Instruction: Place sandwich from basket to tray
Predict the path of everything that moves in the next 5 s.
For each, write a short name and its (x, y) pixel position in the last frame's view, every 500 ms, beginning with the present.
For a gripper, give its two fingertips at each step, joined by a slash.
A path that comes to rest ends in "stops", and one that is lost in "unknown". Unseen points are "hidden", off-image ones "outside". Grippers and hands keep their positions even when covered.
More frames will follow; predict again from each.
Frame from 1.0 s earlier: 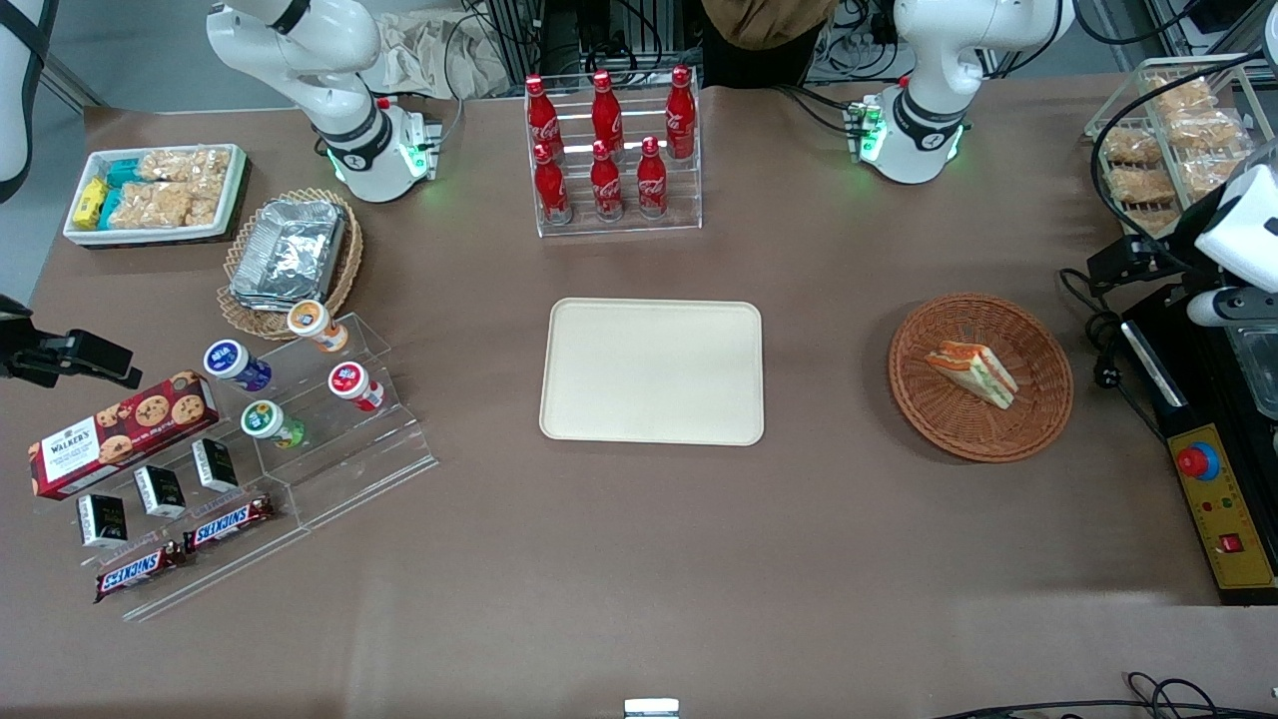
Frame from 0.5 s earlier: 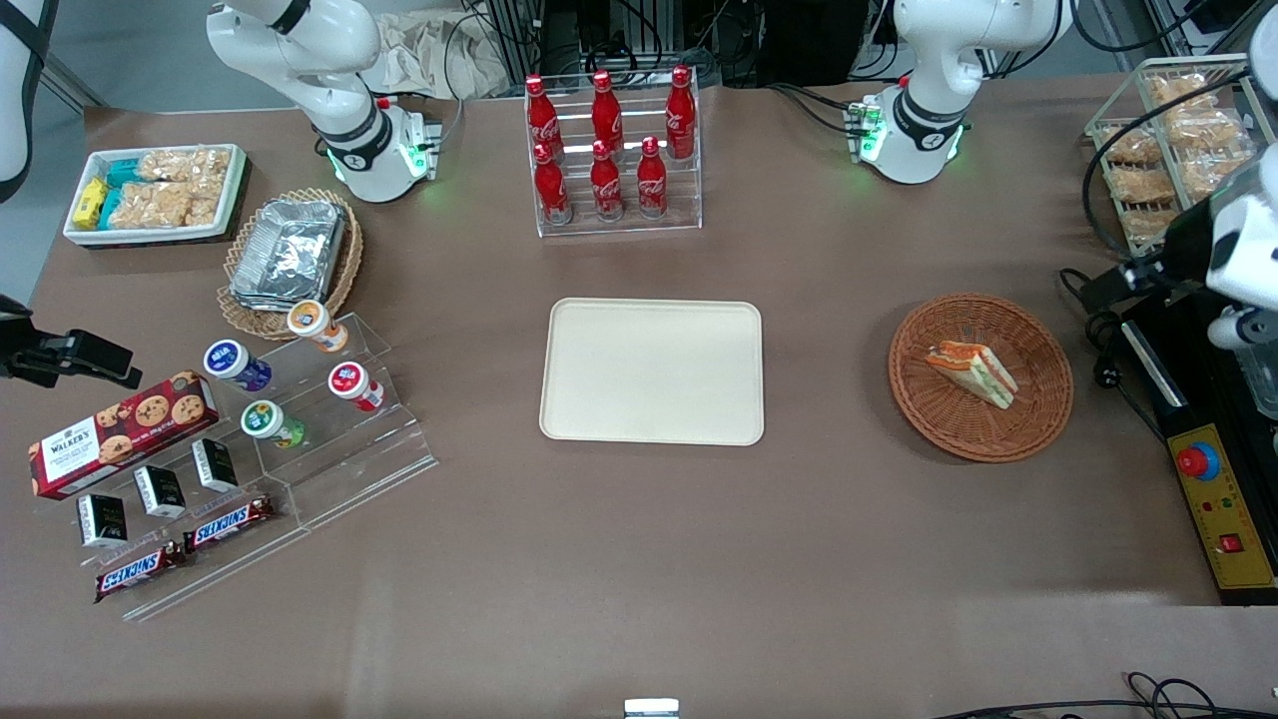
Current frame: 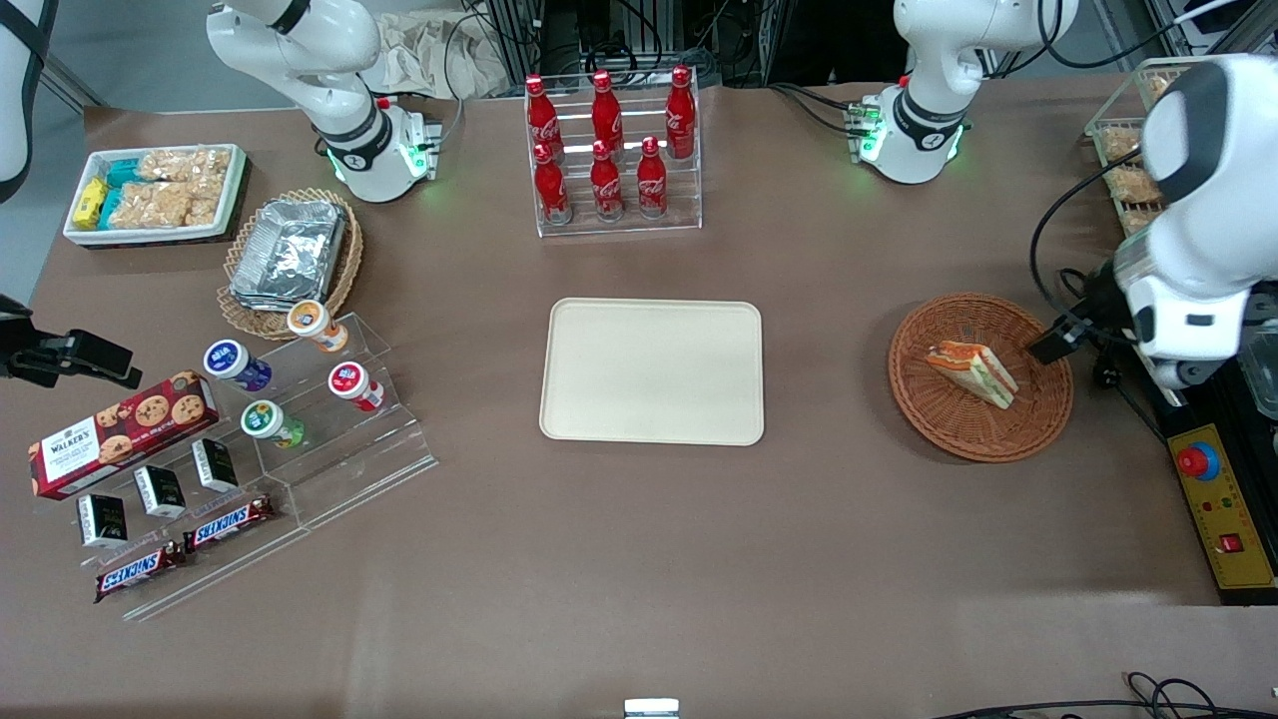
wrapped triangular sandwich: (974, 372) (974, 372) (974, 372) (974, 372) (974, 376) (995, 372) (1040, 343) (949, 331) (821, 352) (739, 381) (736, 392)
gripper: (1036, 353)/(1084, 308) (980, 381)/(1007, 334) (967, 386)/(988, 342) (964, 394)/(981, 355) (966, 387)/(973, 370) (988, 378)/(993, 368) (1036, 342)/(1045, 332) (936, 311)/(949, 305) (805, 320)/(817, 319) (721, 346)/(731, 345) (722, 366)/(731, 366)

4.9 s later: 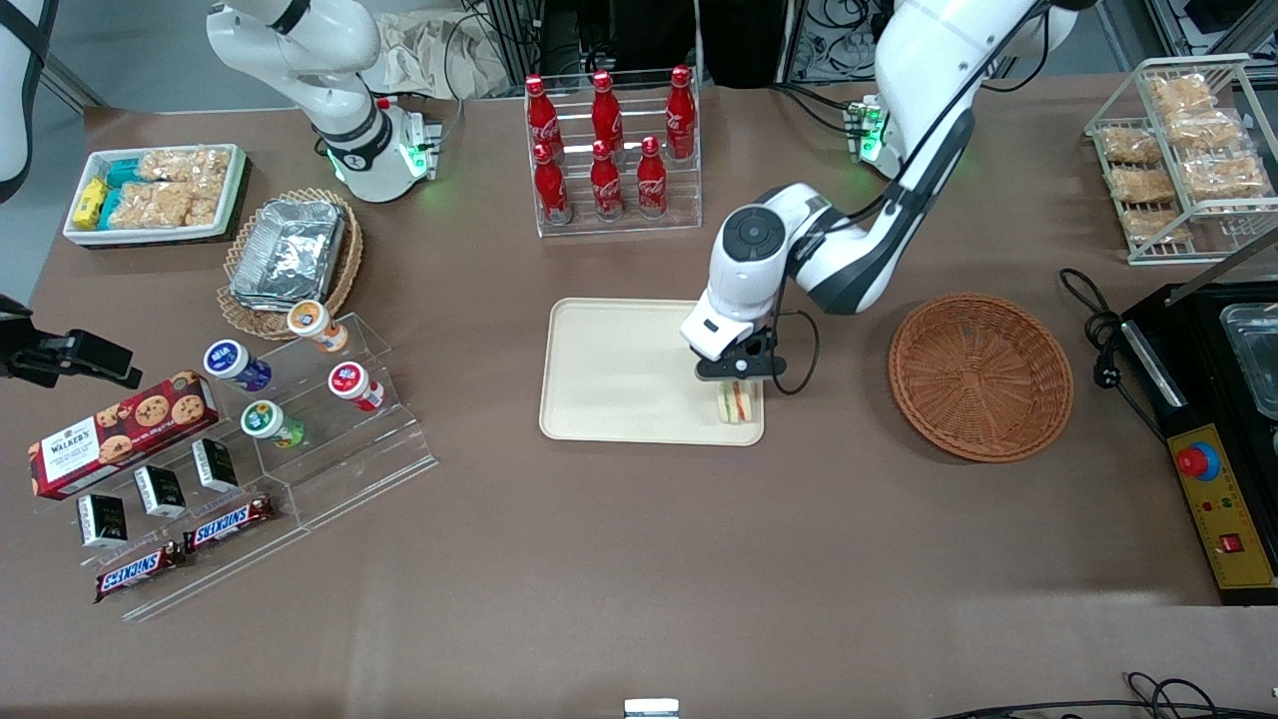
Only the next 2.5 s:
gripper: (722, 363)/(731, 362) (714, 368)/(733, 368) (702, 374)/(755, 372) (719, 361)/(783, 346) (847, 315)/(922, 295) (1040, 246)/(1131, 247)

